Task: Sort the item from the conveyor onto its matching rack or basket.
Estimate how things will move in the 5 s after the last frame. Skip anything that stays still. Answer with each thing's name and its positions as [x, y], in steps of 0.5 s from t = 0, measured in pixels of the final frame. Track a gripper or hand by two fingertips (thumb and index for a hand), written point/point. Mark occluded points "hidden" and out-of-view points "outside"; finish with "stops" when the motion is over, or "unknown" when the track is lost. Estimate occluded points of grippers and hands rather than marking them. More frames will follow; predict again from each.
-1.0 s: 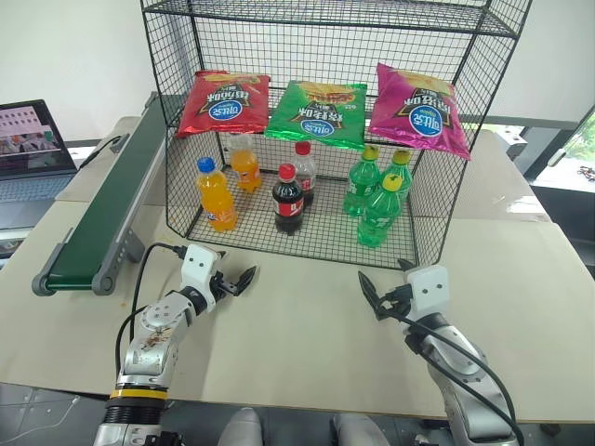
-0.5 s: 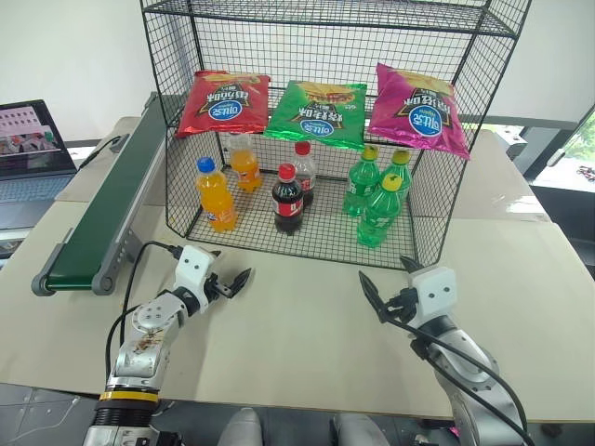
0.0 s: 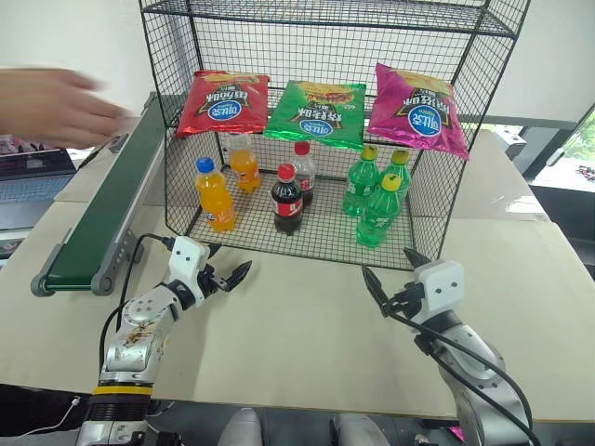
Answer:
red chip bag: [224, 103] [71, 138] [144, 78] [156, 118] [145, 137] [129, 162] [115, 191] [98, 227] [80, 264] [58, 251] [102, 151]
left gripper: [221, 244]/[252, 261] [221, 242]/[252, 260] [219, 237]/[250, 255] [184, 248]/[216, 262] [114, 247]/[123, 270] [55, 251]/[71, 284] [44, 262]/[64, 294] [54, 266]/[73, 297] [56, 269]/[69, 299] [40, 263]/[44, 273] [106, 136]/[109, 145]
right gripper: [362, 265]/[403, 248] [361, 259]/[403, 244] [358, 262]/[400, 245] [339, 264]/[377, 241] [306, 255]/[328, 210] [295, 256]/[310, 202] [293, 262]/[302, 202] [297, 278]/[301, 217] [294, 269]/[299, 209] [292, 267]/[299, 208] [305, 216]/[331, 167]
human hand: [100, 85]/[131, 112] outside [113, 70]/[128, 82] [104, 141]/[100, 151] outside outside outside outside outside outside outside

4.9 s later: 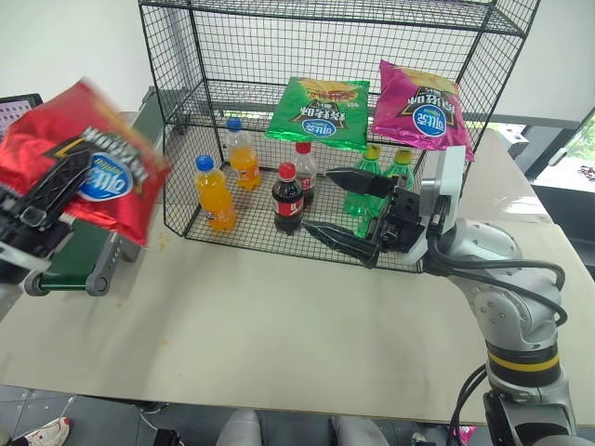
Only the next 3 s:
red chip bag: [82, 163] [183, 104] [191, 104] [215, 89] [227, 90] [225, 96] [224, 98]
left gripper: [89, 150]/[92, 159] [174, 82]/[177, 90] [171, 92]/[174, 98] [200, 76]/[206, 87] [201, 51]/[214, 99] [193, 143]/[195, 162] [205, 236]/[232, 248]
right gripper: [302, 223]/[324, 173] [316, 189]/[356, 141] [325, 186]/[370, 138] [323, 162]/[374, 112] [320, 156]/[372, 106] [330, 217]/[372, 179] [355, 260]/[396, 243]

